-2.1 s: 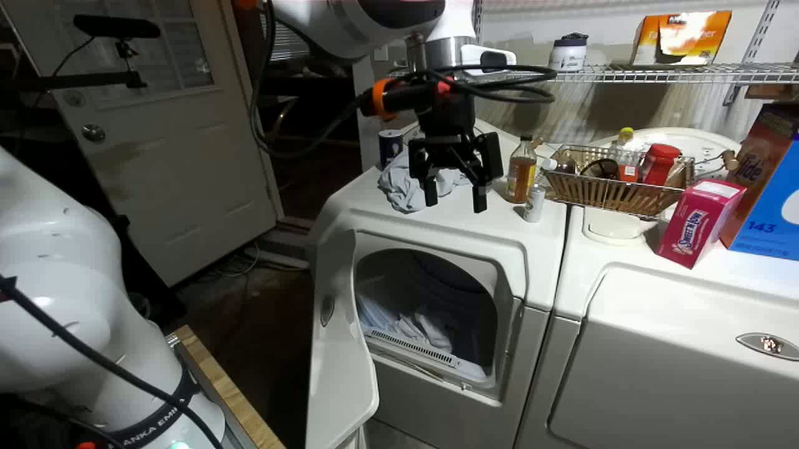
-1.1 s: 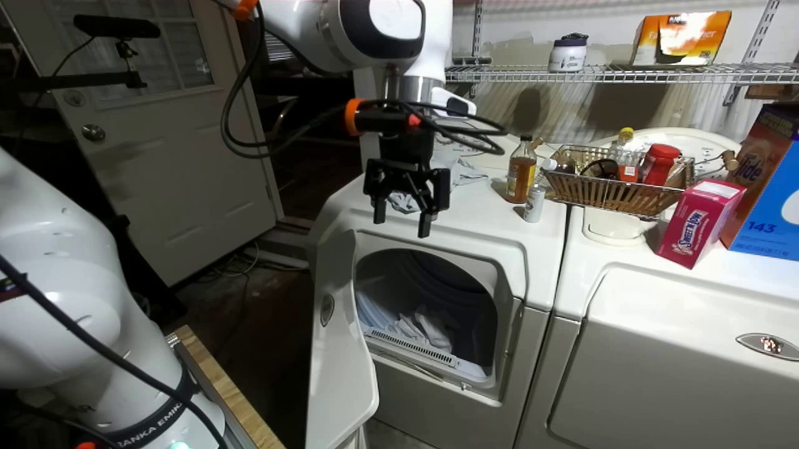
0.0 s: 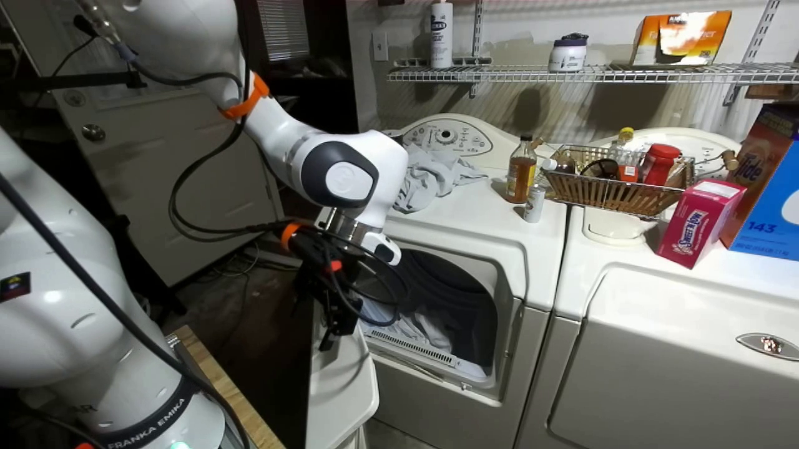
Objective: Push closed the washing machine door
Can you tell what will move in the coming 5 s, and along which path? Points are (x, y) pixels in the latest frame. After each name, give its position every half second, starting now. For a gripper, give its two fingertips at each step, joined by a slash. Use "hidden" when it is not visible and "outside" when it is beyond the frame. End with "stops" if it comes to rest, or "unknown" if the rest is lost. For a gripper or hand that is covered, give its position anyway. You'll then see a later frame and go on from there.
white washing machine door: (338, 349) (338, 349) (338, 349) (354, 350) (370, 350) (388, 349) (404, 343) (406, 342) (412, 338) (421, 331) (423, 329)
gripper: (326, 349)/(300, 320) (327, 347)/(300, 319) (315, 363)/(291, 334) (330, 370)/(311, 341) (357, 366)/(338, 341) (399, 350)/(376, 331) (414, 347)/(388, 331) (411, 351)/(383, 332) (434, 362)/(403, 342) (465, 348)/(431, 332) (471, 339)/(436, 326)

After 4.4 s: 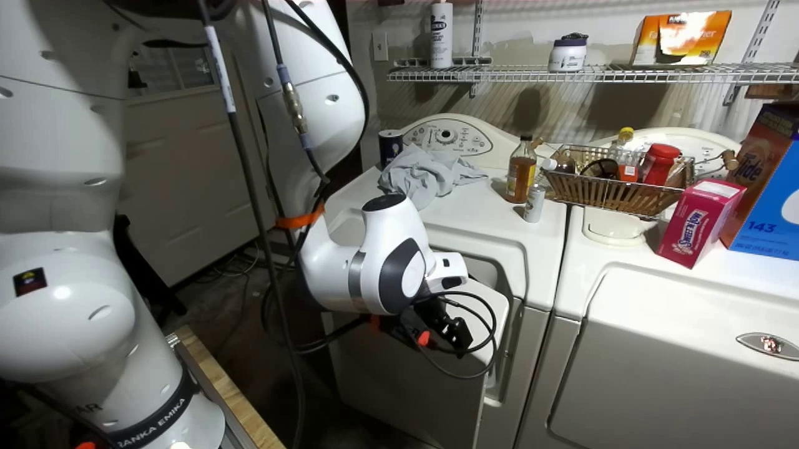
white washing machine door: (421, 332) (423, 330) (425, 328) (431, 320) (435, 313) stops
gripper: (460, 353)/(427, 336) (470, 339)/(436, 326) (464, 339)/(430, 325) (473, 334)/(439, 318) (491, 317)/(456, 304) (488, 306)/(454, 295) stops

